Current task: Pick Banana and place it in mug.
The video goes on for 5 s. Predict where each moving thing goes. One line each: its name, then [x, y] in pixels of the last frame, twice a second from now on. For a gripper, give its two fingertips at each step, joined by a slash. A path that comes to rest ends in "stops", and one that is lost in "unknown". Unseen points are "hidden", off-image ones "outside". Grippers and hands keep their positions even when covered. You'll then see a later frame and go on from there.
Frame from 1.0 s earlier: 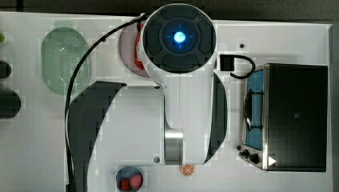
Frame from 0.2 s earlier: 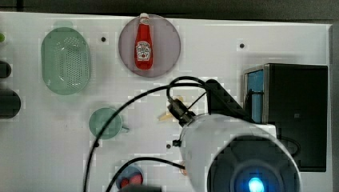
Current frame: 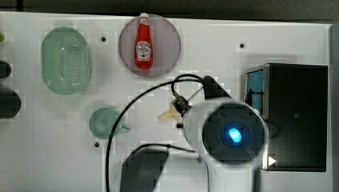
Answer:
peeled yellow toy banana: [174, 111] [174, 111] [174, 111] [174, 111] [174, 111] [177, 106] [182, 101] [166, 112] hidden hidden hidden
gripper: [206, 132]/[182, 108] [197, 126]/[175, 114] [195, 116]/[172, 113] [193, 121]/[173, 120] [182, 118]/[173, 118] [192, 117]/[182, 116] [201, 115]/[188, 114] [173, 130]/[159, 129] [113, 142]/[101, 141] [100, 134]/[90, 132] [112, 127]/[99, 122]

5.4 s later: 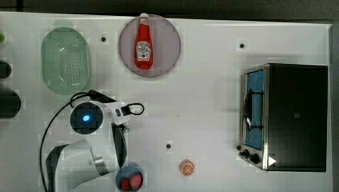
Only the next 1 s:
gripper: [117, 126]/[95, 116] [116, 123]/[89, 109] [161, 138]/[130, 110]

